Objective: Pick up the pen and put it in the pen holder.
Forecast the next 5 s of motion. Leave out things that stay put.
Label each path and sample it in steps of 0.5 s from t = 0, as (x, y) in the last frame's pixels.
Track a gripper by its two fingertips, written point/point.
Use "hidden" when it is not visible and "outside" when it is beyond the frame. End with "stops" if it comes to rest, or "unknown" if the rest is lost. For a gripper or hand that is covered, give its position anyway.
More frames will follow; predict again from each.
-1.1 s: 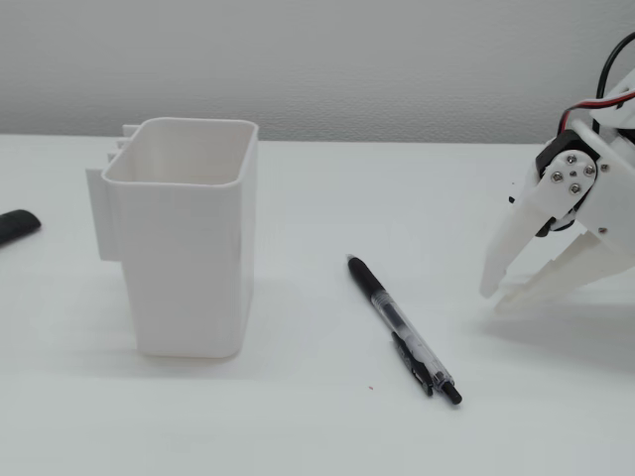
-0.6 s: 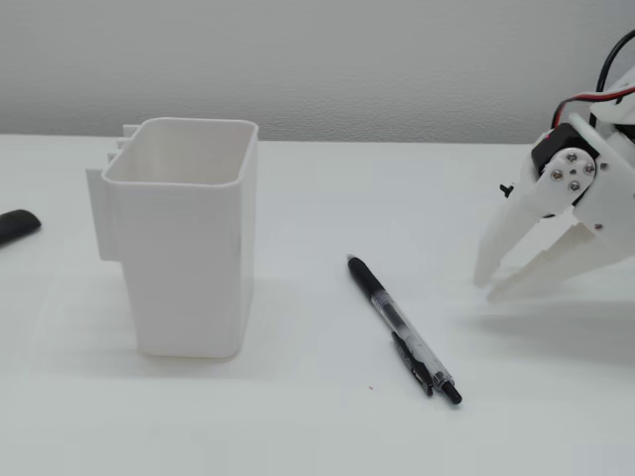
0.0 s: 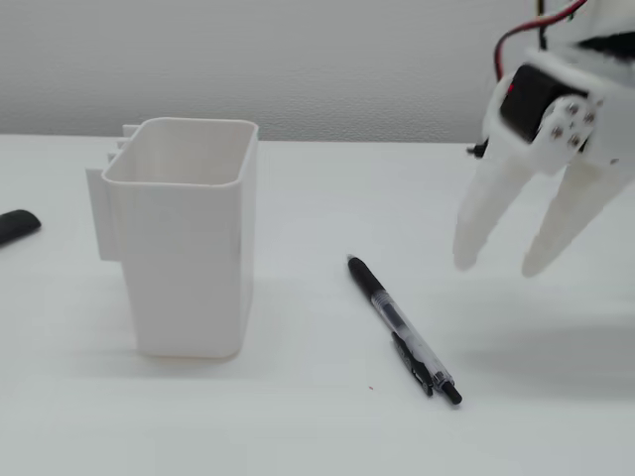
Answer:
black and clear pen: (404, 329) (404, 329) (411, 329) (410, 301) (401, 255) (375, 52) (263, 1) (197, 85) (149, 190) (153, 209) (157, 228)
white robot gripper: (462, 268)/(527, 275) (399, 313)/(472, 310) (395, 338)/(449, 337) (396, 307)/(434, 311) (389, 249)/(419, 258) outside outside outside (115, 62)/(116, 87) outside outside

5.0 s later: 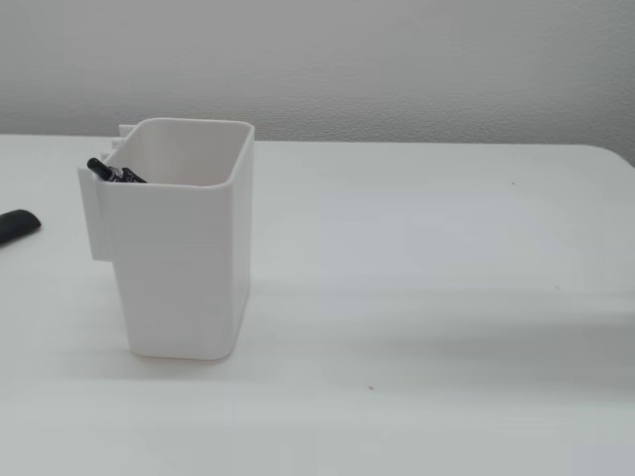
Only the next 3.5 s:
white robot gripper: outside (481, 210)/(518, 235) (480, 302)/(514, 326) (489, 304)/(508, 322) (496, 308)/(507, 321) stops

